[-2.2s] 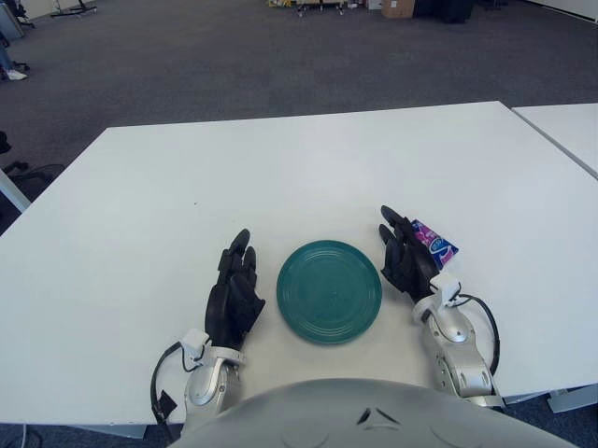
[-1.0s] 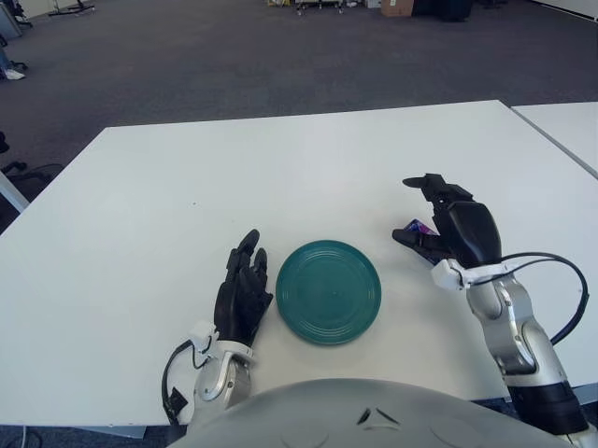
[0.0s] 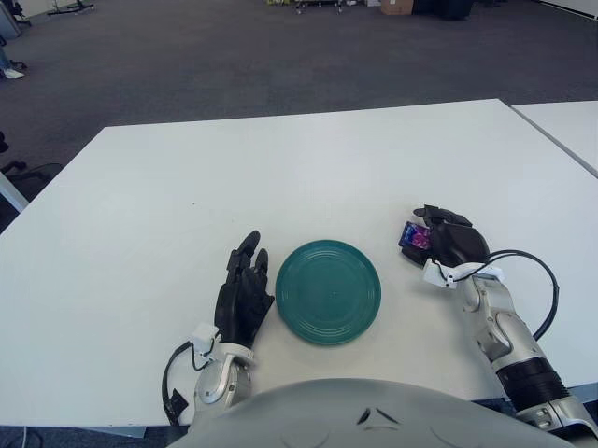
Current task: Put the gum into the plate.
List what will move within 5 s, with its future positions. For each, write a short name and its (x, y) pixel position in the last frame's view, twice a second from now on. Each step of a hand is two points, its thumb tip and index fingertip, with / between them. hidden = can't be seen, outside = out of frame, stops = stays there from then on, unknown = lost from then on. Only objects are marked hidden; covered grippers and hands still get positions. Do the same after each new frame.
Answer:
blue and pink gum pack: (426, 240) (425, 242) (426, 241) hidden hidden hidden (444, 257) stops
left robot hand: (248, 269)/(257, 231) (248, 271)/(257, 233) (247, 271)/(257, 232) (244, 271)/(256, 230) (242, 270)/(256, 228) (242, 270)/(256, 227) (241, 270)/(254, 227) (239, 267)/(252, 225) (238, 265)/(250, 224) (240, 264)/(247, 225) (242, 263)/(243, 226)
right robot hand: (402, 249)/(414, 212) (399, 246)/(409, 210) (392, 244)/(405, 205) (393, 250)/(407, 223) (394, 257)/(409, 240) (399, 264)/(411, 245) (401, 271)/(412, 245) (407, 278)/(405, 236) (414, 283)/(400, 230) (423, 280)/(405, 226) (431, 277)/(411, 223)

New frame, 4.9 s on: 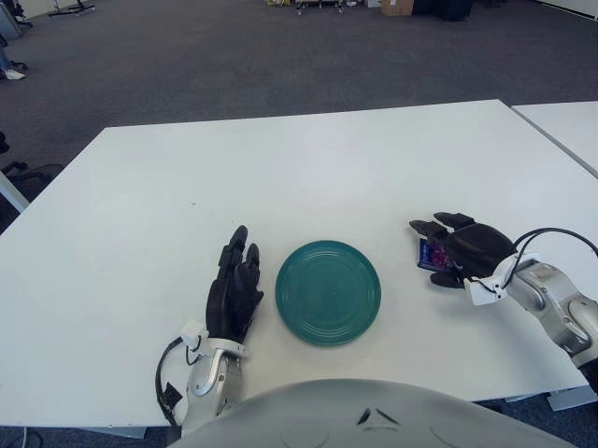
blue and pink gum pack: (445, 257) (445, 256) (444, 255) (444, 255) (444, 255) (444, 256) (441, 259) (439, 254) (434, 228) (409, 210) (370, 220)
left robot hand: (242, 263)/(244, 226) (240, 263)/(242, 226) (238, 263)/(240, 226) (237, 263)/(238, 227) (236, 263)/(238, 227) (236, 263)/(237, 227) (231, 264)/(235, 227) (226, 264)/(233, 226) stops
right robot hand: (431, 277)/(410, 223) (433, 276)/(416, 223) (434, 272)/(424, 221) (435, 273)/(427, 222) (438, 276)/(430, 228) (441, 279)/(432, 235) (438, 282)/(429, 241) (432, 275)/(427, 236) (422, 248)/(423, 211) (397, 233)/(396, 193) (366, 245)/(354, 200)

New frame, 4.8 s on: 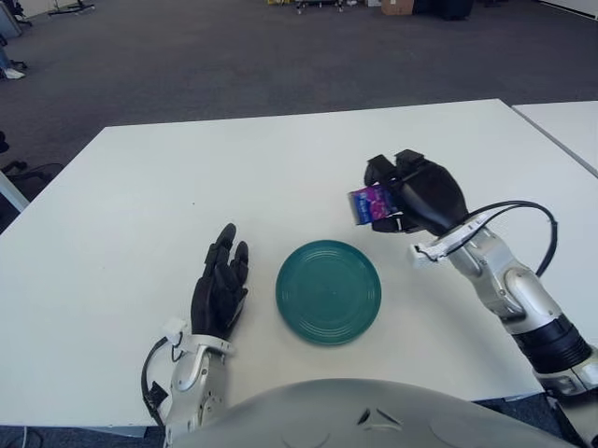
blue and pink gum pack: (382, 201) (353, 250) (338, 288) (337, 302) (332, 303) stops
left robot hand: (221, 264)/(232, 224) (228, 263)/(240, 223) (237, 263)/(248, 224) (247, 265)/(254, 226) (245, 265)/(251, 225) (241, 266)/(248, 225) (233, 270)/(246, 225) (233, 270)/(245, 226) (232, 270)/(244, 226) (236, 271)/(244, 227) (242, 273)/(245, 229)
right robot hand: (373, 226)/(368, 182) (355, 274)/(332, 227) (347, 312)/(314, 265) (348, 325)/(314, 282) (344, 321)/(307, 270) (339, 315)/(301, 257) (341, 294)/(312, 236) (388, 241)/(363, 203) (428, 220)/(407, 195) (427, 230)/(412, 203) (412, 238)/(403, 207)

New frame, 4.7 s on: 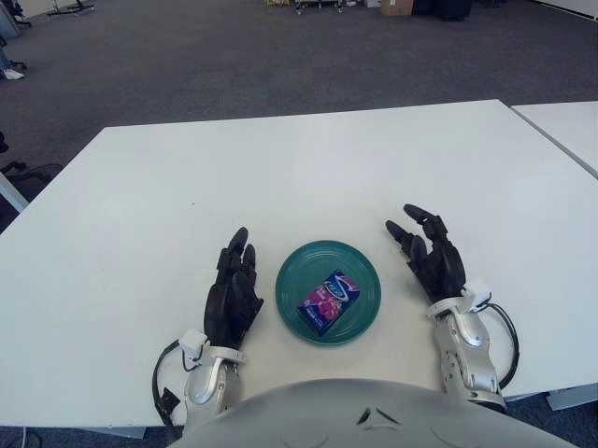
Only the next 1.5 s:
left robot hand: (239, 272)/(245, 228) (244, 273)/(246, 230) (249, 275)/(247, 233) (254, 276)/(248, 235)
right robot hand: (417, 237)/(405, 206) (410, 238)/(402, 207) (402, 239)/(400, 208) (395, 240)/(398, 208)

